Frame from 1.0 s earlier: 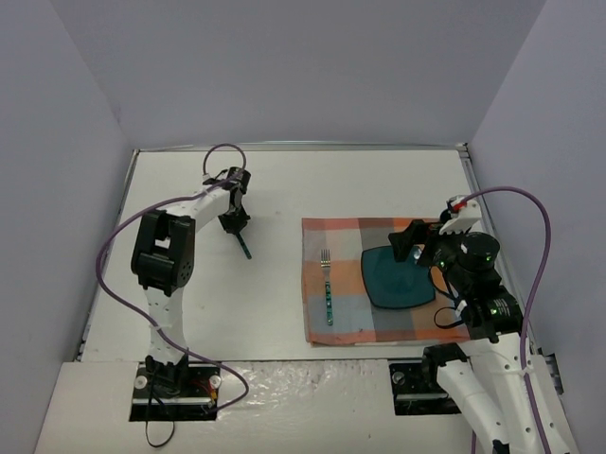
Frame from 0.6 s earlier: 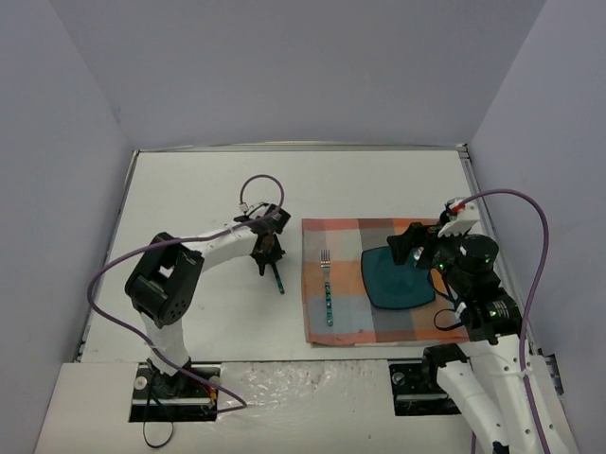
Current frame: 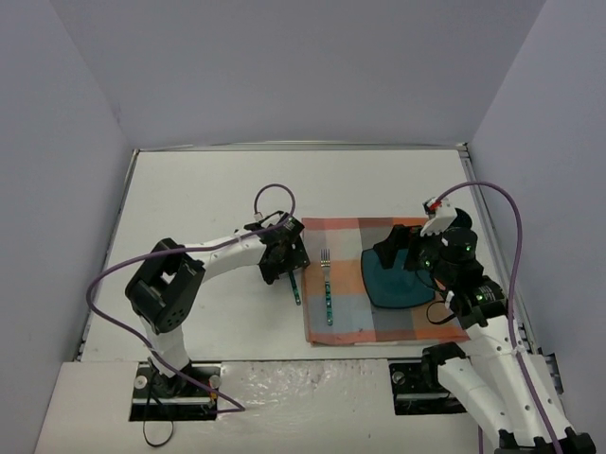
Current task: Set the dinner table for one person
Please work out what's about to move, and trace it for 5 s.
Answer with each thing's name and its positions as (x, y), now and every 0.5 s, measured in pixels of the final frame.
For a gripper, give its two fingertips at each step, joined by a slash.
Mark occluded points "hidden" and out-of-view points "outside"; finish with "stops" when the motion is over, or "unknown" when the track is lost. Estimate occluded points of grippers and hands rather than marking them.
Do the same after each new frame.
spoon with green handle: (290, 270) (290, 269) (290, 270) (291, 270) (295, 270) (382, 251) (448, 245) (455, 273) (458, 281) (460, 283) (466, 285)
robot's left gripper: (280, 277)/(301, 269) (209, 241)/(239, 228) (166, 230)/(200, 220) (156, 232)/(190, 221) (155, 233)/(189, 221) (170, 222)/(202, 215) (172, 220)/(204, 213) (172, 223)/(205, 216) (173, 224)/(205, 217) stops
robot's right gripper: (375, 247)/(405, 243) (312, 274)/(341, 262) (277, 265)/(297, 257) (280, 268)/(292, 263) (287, 266)/(289, 266) (373, 219)/(375, 219) (444, 236)/(446, 235) (451, 255)/(453, 254) (456, 279)/(457, 278) (455, 278)/(457, 278) (461, 279)/(463, 279)

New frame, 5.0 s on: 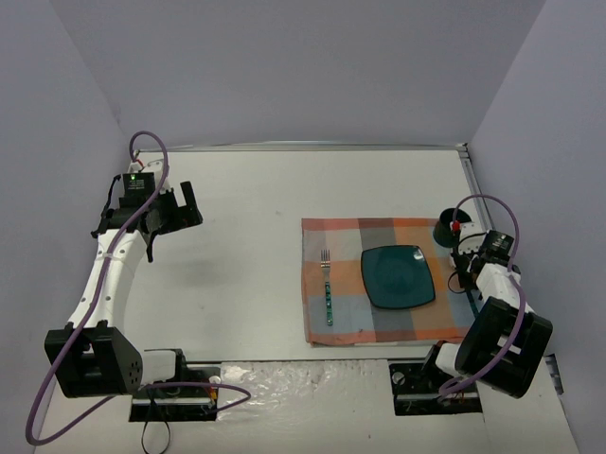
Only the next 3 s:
robot's left gripper: (169, 227)/(201, 219) (169, 227)/(201, 219) (169, 227)/(201, 219) (169, 227)/(201, 219) (169, 225)/(201, 217) (162, 218)/(196, 212) (152, 229)/(187, 223)
robot's right gripper: (462, 279)/(464, 279) (463, 279)/(464, 279) (462, 279)/(465, 279) (461, 270)/(480, 267) (473, 195)/(512, 192) (511, 234)/(565, 251) (533, 259)/(581, 286)

